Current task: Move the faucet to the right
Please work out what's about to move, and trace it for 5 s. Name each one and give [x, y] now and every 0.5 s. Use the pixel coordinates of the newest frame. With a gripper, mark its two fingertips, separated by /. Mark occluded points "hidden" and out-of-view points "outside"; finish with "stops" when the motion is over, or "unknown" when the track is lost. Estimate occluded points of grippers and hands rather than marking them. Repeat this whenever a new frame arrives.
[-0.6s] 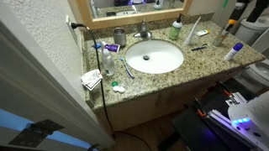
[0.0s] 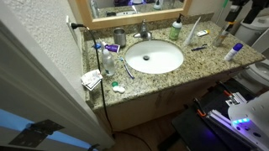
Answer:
black robot gripper: [224, 27]/[242, 26] [206, 27]/[223, 26] [187, 27]/[203, 26] [168, 28]/[184, 26] [161, 25]/[176, 25] [154, 22]/[168, 23] [149, 19]/[163, 18] [144, 18]/[157, 18] [140, 21]/[152, 21] [139, 22]/[151, 22] [139, 22]/[150, 22]

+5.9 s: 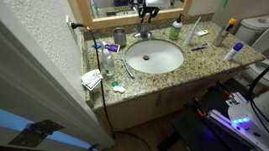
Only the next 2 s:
black robot gripper: [142, 23]/[149, 23] [144, 22]/[150, 22] [146, 22]/[151, 22] [148, 21]/[152, 21] outside

